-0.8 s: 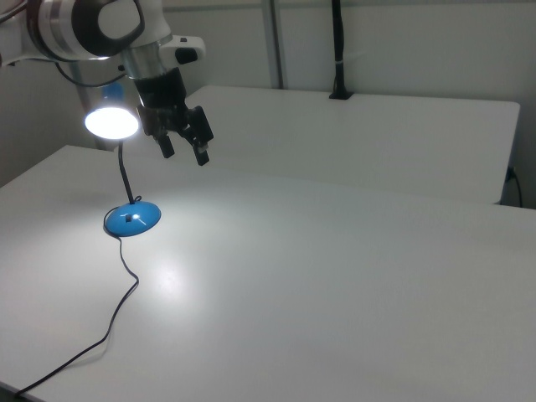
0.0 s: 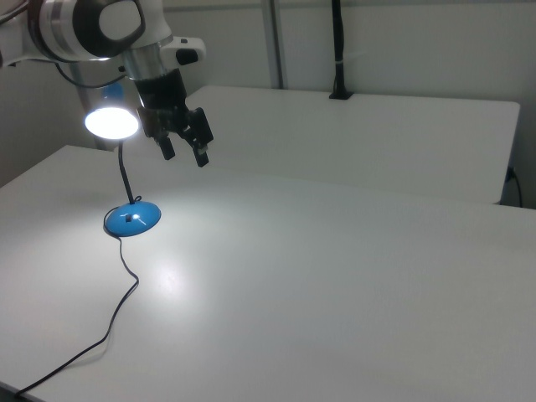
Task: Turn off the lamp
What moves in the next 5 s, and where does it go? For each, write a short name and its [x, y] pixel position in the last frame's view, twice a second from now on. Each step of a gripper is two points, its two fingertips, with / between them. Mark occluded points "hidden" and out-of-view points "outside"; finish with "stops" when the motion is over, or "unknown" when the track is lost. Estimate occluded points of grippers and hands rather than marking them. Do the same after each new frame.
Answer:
gripper: [203, 165]/[172, 159] [193, 169]/[184, 167] [186, 172]/[186, 172] [164, 196]/[163, 196] [141, 227]/[140, 227] [131, 225]/[130, 225] [133, 220]/[133, 221] [134, 220]/[133, 220] [128, 212]/[128, 212] [127, 220]/[127, 220] [128, 223]/[127, 223]

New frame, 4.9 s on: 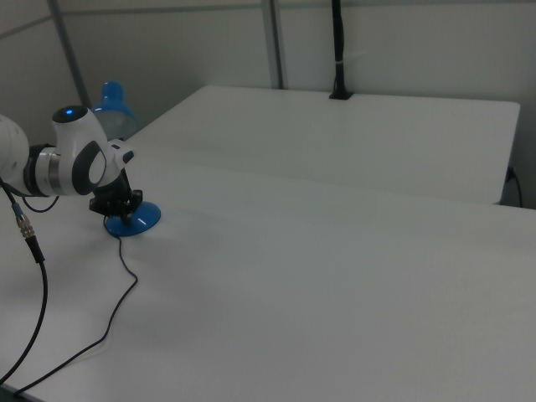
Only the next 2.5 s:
gripper: [127, 223]/[127, 223] [132, 232]/[132, 232] [177, 228]/[177, 228] [187, 185]/[187, 185] [191, 177]/[185, 175] [205, 173]/[173, 167]

